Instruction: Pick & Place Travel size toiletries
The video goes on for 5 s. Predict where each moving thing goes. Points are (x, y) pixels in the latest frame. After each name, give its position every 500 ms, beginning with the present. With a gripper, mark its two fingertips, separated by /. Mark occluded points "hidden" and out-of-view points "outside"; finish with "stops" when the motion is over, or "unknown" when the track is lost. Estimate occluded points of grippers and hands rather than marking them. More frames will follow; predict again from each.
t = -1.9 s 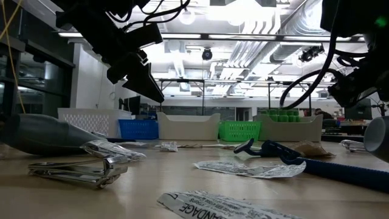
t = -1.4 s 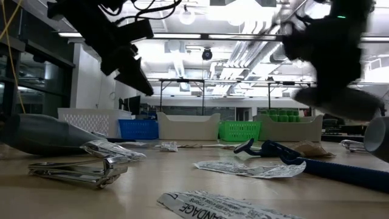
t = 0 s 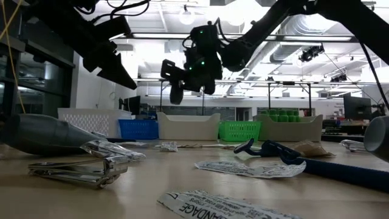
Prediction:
gray travel bottle: (177, 90) (177, 101) (173, 114) (169, 115) stops
robot's right gripper: (172, 82)/(182, 85) (174, 92)/(185, 96) (173, 87)/(186, 91) (206, 64)/(217, 64) (260, 59)/(269, 63) (375, 68)/(358, 78) outside outside outside outside outside

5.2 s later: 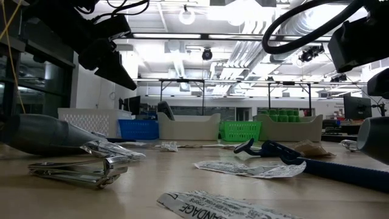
gray travel bottle: (379, 141) (373, 143) (370, 144) (367, 142) (366, 139) (342, 89) (276, 81) (236, 71) (211, 66) (204, 79) hidden
robot's right gripper: outside outside outside outside outside (351, 105)/(330, 106) (277, 95)/(270, 88) (240, 82)/(235, 72) (215, 69)/(211, 59) (208, 90)/(201, 82) (206, 111)/(196, 105)

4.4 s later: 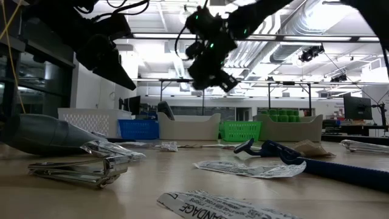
gray travel bottle: (51, 136) (51, 136) (51, 136) (51, 136) (51, 136) (51, 136) (51, 136) (51, 136) (47, 136) (38, 136) (33, 136)
robot's left gripper: (135, 88)/(135, 88) (134, 89)/(134, 88) (134, 89)/(134, 88) (134, 90)/(134, 89) (124, 97)/(127, 93) (111, 102)/(117, 97) (95, 118)/(99, 115) (87, 125)/(103, 121) (62, 139)/(79, 139) (48, 153)/(58, 158) (43, 155)/(44, 158)
robot's right gripper: (212, 84)/(205, 76) (208, 111)/(199, 105) (207, 108)/(197, 102) (211, 72)/(208, 60) (223, 77)/(229, 75) (221, 84)/(228, 83) (233, 85)/(240, 84) (278, 96)/(283, 93) (300, 89)/(301, 89) stops

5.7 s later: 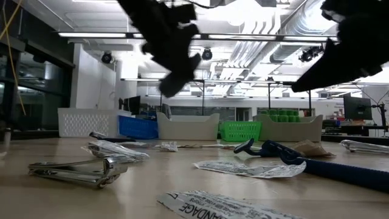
gray travel bottle: (179, 77) (199, 87) (193, 102) hidden hidden hidden hidden hidden hidden hidden hidden
silver nail clipper: (366, 147) (366, 147) (366, 147) (366, 147) (366, 147) (366, 147) (366, 147) (353, 142) (321, 130) (289, 117) (254, 104)
robot's left gripper: (187, 76)/(196, 78) (197, 90)/(206, 91) (186, 107)/(196, 106) (183, 107)/(198, 106) (188, 84)/(199, 83) (183, 73)/(188, 73) (158, 41)/(159, 39) (152, 47)/(152, 44) (151, 49)/(151, 47) (151, 46)/(151, 44) (151, 46)/(151, 43)
robot's right gripper: (291, 87)/(297, 87) (270, 82)/(281, 80) (264, 89)/(275, 83) (262, 97)/(272, 89) (269, 99)/(276, 92) (341, 104)/(349, 101) (368, 126)/(375, 126) (362, 140)/(365, 138) (366, 160)/(369, 156) (344, 149)/(346, 149) (242, 100)/(244, 101)

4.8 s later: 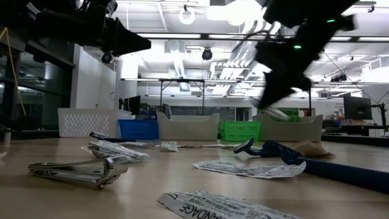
silver nail clipper: (269, 110) (244, 108) (241, 118) hidden hidden hidden hidden hidden hidden hidden hidden
robot's left gripper: (151, 46)/(151, 43) (151, 46)/(151, 43) (151, 47)/(151, 45) (149, 58)/(149, 57) (108, 71)/(109, 67) (81, 82)/(80, 78) (48, 109)/(47, 106) (28, 111)/(32, 106) outside outside outside
robot's right gripper: (259, 109)/(261, 110) (236, 99)/(239, 99) (235, 115)/(240, 115) (243, 93)/(251, 96) (267, 77)/(269, 80) (290, 61)/(291, 71) (296, 70)/(296, 80) (298, 93)/(297, 100) stops

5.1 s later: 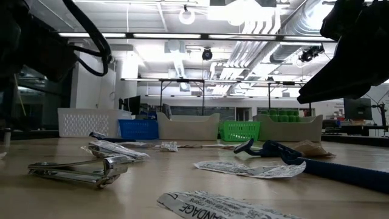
silver nail clipper: hidden hidden hidden hidden hidden (68, 112) (204, 73) (231, 65) (242, 51) (245, 47) (245, 51)
robot's left gripper: outside outside outside outside outside (103, 106)/(103, 106) (217, 71)/(219, 71) (236, 65)/(236, 63) (249, 43)/(249, 41) (251, 39)/(251, 37) (249, 45)/(249, 43)
robot's right gripper: (299, 94)/(298, 100) (298, 91)/(297, 98) (298, 92)/(297, 99) (298, 92)/(297, 99) (299, 92)/(298, 99) (297, 90)/(296, 97) (293, 83)/(293, 92) (272, 77)/(277, 81) (245, 63)/(250, 68) (239, 58)/(242, 65) (240, 54)/(242, 62)

